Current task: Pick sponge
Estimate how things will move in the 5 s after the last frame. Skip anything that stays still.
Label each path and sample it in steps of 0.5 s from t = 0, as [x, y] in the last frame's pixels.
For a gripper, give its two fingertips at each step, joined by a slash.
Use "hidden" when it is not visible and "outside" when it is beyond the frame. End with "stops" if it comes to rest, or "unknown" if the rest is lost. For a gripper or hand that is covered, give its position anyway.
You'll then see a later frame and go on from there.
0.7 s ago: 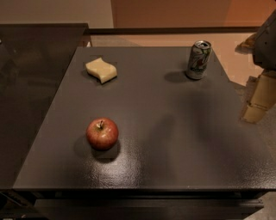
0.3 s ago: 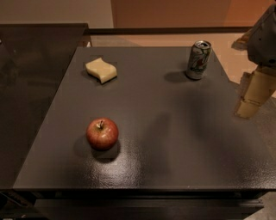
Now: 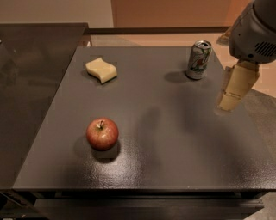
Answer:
robot gripper: [222, 113]/[219, 42] [188, 101]/[193, 37] [160, 93]/[170, 36] [134, 85]/[148, 36] [112, 81]/[128, 40] [100, 82]/[117, 44] [92, 84]/[111, 48] [89, 87]/[108, 53] [93, 86]/[105, 61] [98, 83]/[104, 67] [102, 76]/[107, 61]

